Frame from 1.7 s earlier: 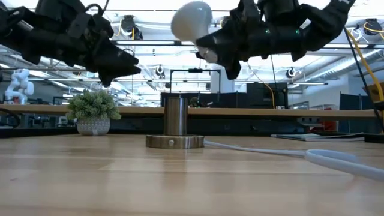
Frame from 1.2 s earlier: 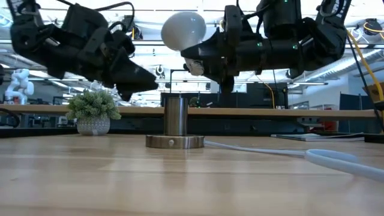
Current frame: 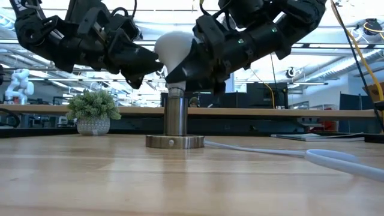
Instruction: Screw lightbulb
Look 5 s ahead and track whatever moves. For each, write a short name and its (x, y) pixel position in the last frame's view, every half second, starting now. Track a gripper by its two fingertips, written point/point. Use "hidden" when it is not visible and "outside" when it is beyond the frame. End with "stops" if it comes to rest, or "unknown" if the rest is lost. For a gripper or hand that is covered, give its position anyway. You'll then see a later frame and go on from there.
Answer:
white lightbulb: (176, 59) (178, 61) (179, 61) (180, 63) (181, 65) stops
robot's left gripper: (162, 66)/(157, 58) (161, 62)/(155, 54) (159, 63)/(152, 57) (158, 82)/(154, 77) (160, 84)/(156, 79) (161, 87)/(155, 75) (161, 86)/(156, 74) (164, 79)/(159, 66) (164, 78)/(157, 65) (175, 80)/(171, 72) (176, 77)/(173, 68)
robot's right gripper: (167, 79)/(172, 88) (174, 89)/(177, 95) (173, 88)/(176, 90) (179, 96)/(181, 95) stops

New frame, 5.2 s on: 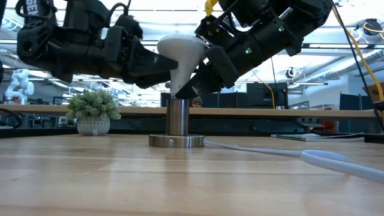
white lightbulb: (182, 65) (182, 65) (182, 64) (181, 64) (181, 65) (181, 66) (181, 66) (180, 67) (186, 68) (192, 68) (189, 68)
metal lamp base with socket: (177, 126) (177, 126) (177, 126) (182, 126) stops
robot's left gripper: (181, 75)/(179, 66) (187, 82)/(184, 75) (188, 73)/(186, 66) (187, 76)/(185, 71) (188, 79)/(186, 73) (187, 79)/(186, 74) (187, 80)/(186, 74) (187, 86)/(186, 81) (191, 87)/(190, 83) stops
robot's right gripper: (178, 95)/(181, 95) (178, 95)/(181, 95) (178, 95)/(181, 95) (184, 95)/(187, 96) (185, 97)/(189, 98) (190, 92)/(193, 94) (199, 99)/(201, 101) (223, 110)/(225, 112) (225, 103)/(227, 105) (219, 110)/(224, 115) (219, 122)/(226, 129)

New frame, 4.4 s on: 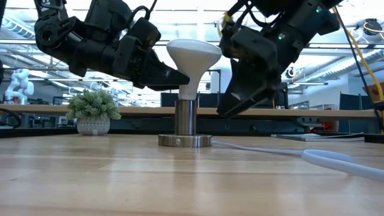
white lightbulb: (192, 68) (190, 68) (188, 68) (185, 67) (187, 62) (185, 52) (180, 41) (180, 41) (181, 40) (188, 34) (194, 29)
metal lamp base with socket: (185, 126) (185, 126) (184, 126) (183, 126) (182, 126) (182, 126) (189, 126) (209, 127) (224, 127) stops
robot's left gripper: (192, 85)/(189, 81) (191, 86)/(189, 80) (191, 87)/(188, 81) (191, 87)/(188, 82) (190, 87)/(188, 83) (192, 73)/(189, 67) (187, 57)/(184, 50) (187, 62)/(184, 55) (186, 66)/(183, 60) (193, 64)/(190, 58) (201, 49)/(198, 40)
robot's right gripper: (221, 112)/(225, 115) (222, 128)/(229, 134) (210, 93)/(216, 103) (200, 80)/(205, 90) (201, 81)/(206, 91) (245, 92)/(250, 102) (279, 160)/(281, 166) (304, 121)/(305, 123) (261, 99)/(264, 104) (267, 72)/(270, 78) (243, 59)/(244, 66)

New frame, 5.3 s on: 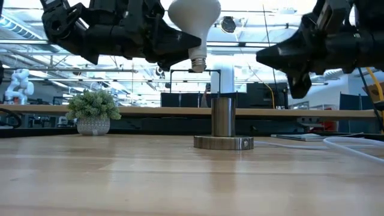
white lightbulb: (195, 28) (205, 26) (216, 25) (215, 38) (215, 49) (217, 56) (218, 63) stops
robot's left gripper: (203, 49)/(201, 41) (208, 42)/(207, 32) (223, 49)/(224, 38) (227, 62)/(227, 53) (221, 64)/(220, 57) (226, 81)/(225, 74) (224, 87)/(224, 82) (225, 87)/(224, 82) (224, 88)/(224, 82) (223, 96)/(223, 88) (222, 92)/(222, 84)
robot's right gripper: (257, 55)/(257, 57) (246, 49)/(246, 50) (233, 41)/(233, 42) (238, 56)/(239, 57) (243, 65)/(243, 66) (244, 70)/(244, 71) (247, 77)/(247, 82) stops

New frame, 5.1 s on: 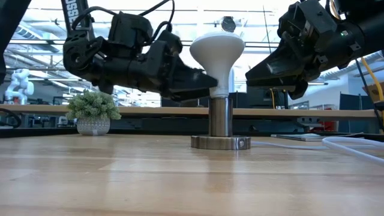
white lightbulb: (218, 63) (213, 93) (205, 116) (195, 123) (183, 123) stops
robot's left gripper: (218, 91)/(217, 83) (189, 87)/(185, 78) (190, 81)/(185, 70) (193, 78)/(189, 63) (193, 81)/(189, 66) (192, 85)/(194, 72) (187, 87)/(192, 76) (188, 80)/(193, 65) (184, 94)/(190, 82) (176, 104)/(182, 101) (173, 105)/(180, 102)
robot's right gripper: (247, 77)/(248, 83) (248, 78)/(248, 84) (244, 79)/(245, 85) (225, 66)/(228, 72) (225, 71)/(228, 76) (226, 74)/(229, 79) (226, 74)/(229, 79) (227, 74)/(230, 79) (232, 88)/(236, 92) (234, 90)/(237, 95) (234, 91)/(237, 96)

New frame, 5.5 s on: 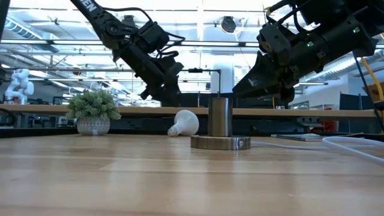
white lightbulb: (184, 123) (184, 123) (184, 123) (184, 123) (184, 123) (184, 123) (185, 123) (186, 123) (187, 117) (189, 86) (190, 56)
robot's left gripper: (177, 104)/(183, 101) (186, 95)/(193, 90) (187, 93)/(193, 88) (187, 93)/(194, 88) (176, 105)/(188, 98) (170, 106)/(184, 100) (170, 116)/(183, 114) (176, 132)/(188, 132) (184, 128)/(190, 126) (182, 47)/(185, 42) (140, 41)/(139, 32)
robot's right gripper: (234, 91)/(237, 96) (234, 91)/(237, 96) (234, 91)/(237, 96) (234, 92)/(238, 96) (234, 92)/(238, 96) (234, 92)/(238, 96) (234, 94)/(237, 98) (234, 95)/(237, 99) (238, 101)/(241, 105) (252, 116)/(255, 120) (255, 114)/(257, 119)

